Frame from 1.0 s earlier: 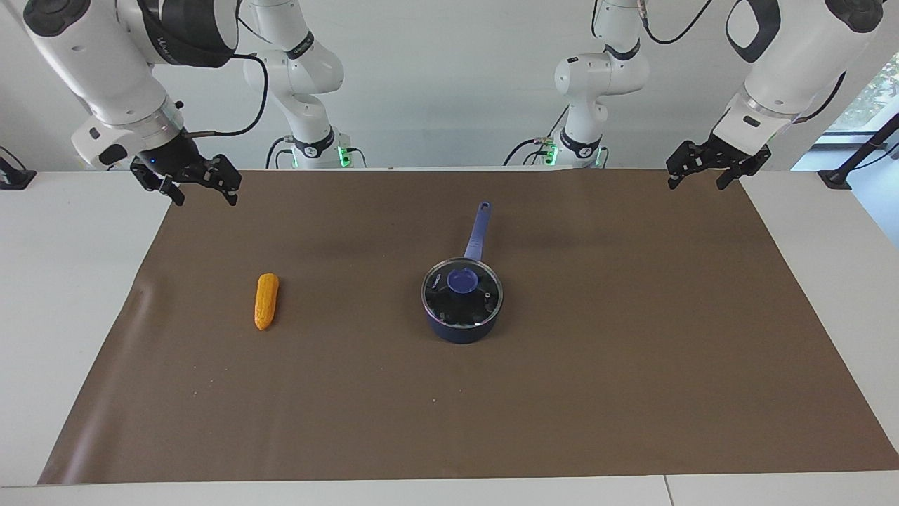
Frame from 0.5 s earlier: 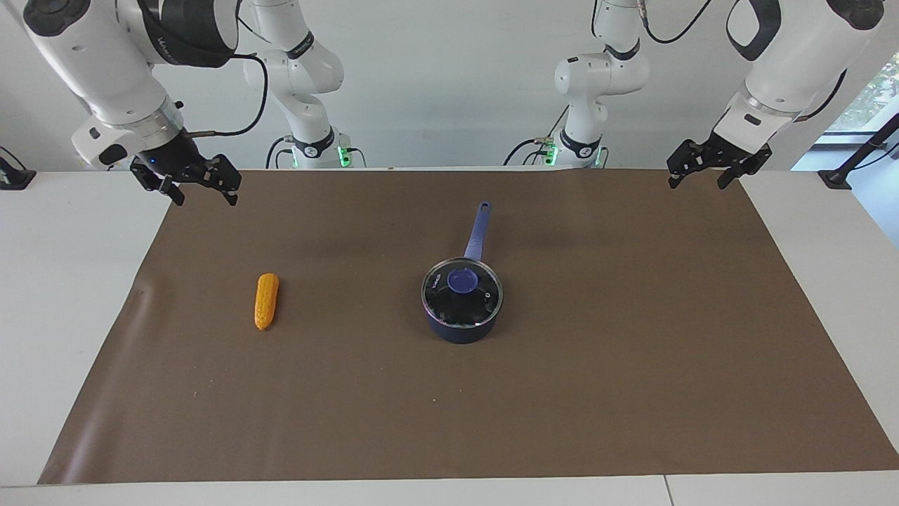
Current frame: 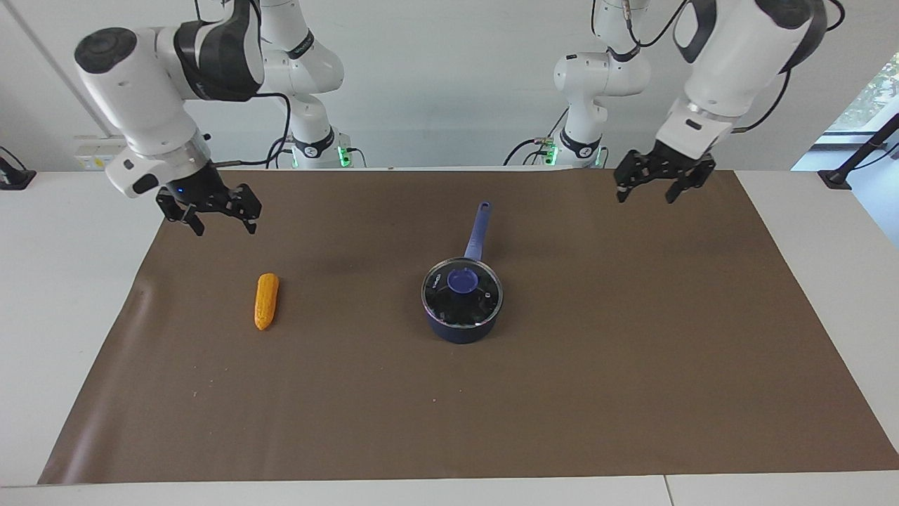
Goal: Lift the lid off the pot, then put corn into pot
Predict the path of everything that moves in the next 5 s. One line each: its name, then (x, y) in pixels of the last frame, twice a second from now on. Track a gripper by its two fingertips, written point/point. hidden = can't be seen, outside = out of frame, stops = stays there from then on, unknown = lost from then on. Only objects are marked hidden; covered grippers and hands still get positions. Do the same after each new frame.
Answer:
yellow corn cob: (265, 301) (265, 301) (265, 301) (265, 301) (268, 299) (275, 280) (279, 281) (326, 279) (433, 284) (465, 299) (462, 301)
glass lid with blue knob: (462, 292) (462, 292) (462, 292) (462, 292) (462, 292) (462, 292) (461, 288) (581, 264) (698, 275) (686, 290) (678, 300)
robot's left gripper: (627, 197)/(672, 198) (466, 265)/(510, 265) (448, 280)/(491, 281) (439, 278)/(481, 279) (440, 280)/(481, 281) (446, 282)/(475, 283) (446, 276)/(475, 276) (563, 248)/(594, 246) (694, 268)/(721, 267) (679, 282)/(705, 281) (670, 292)/(695, 293)
robot's right gripper: (201, 231)/(249, 229) (253, 281)/(294, 280) (247, 292)/(285, 292) (257, 294)/(281, 293) (261, 284)/(277, 283) (268, 266)/(286, 264) (272, 266)/(291, 265) (314, 265)/(333, 264) (437, 279)/(454, 279) (459, 288)/(475, 289) (424, 290)/(462, 293)

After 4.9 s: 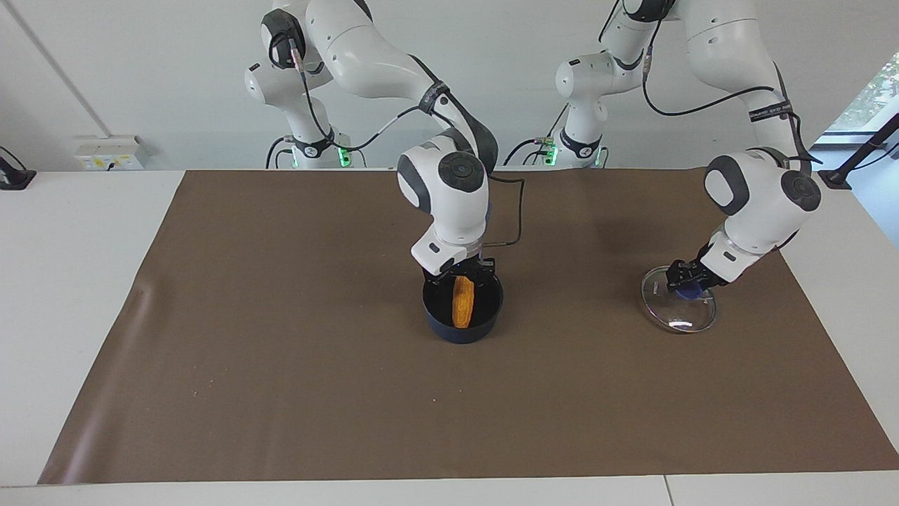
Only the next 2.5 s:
robot's left gripper: (671, 291)/(697, 292) (666, 292)/(697, 294) (677, 264)/(719, 266) (679, 201)/(724, 200) (668, 193)/(714, 193) (667, 188)/(713, 189)
robot's right gripper: (437, 290)/(469, 292) (301, 260)/(350, 266) (204, 198)/(255, 201) (198, 203)/(247, 206) (191, 204)/(240, 206) (184, 204)/(233, 207)

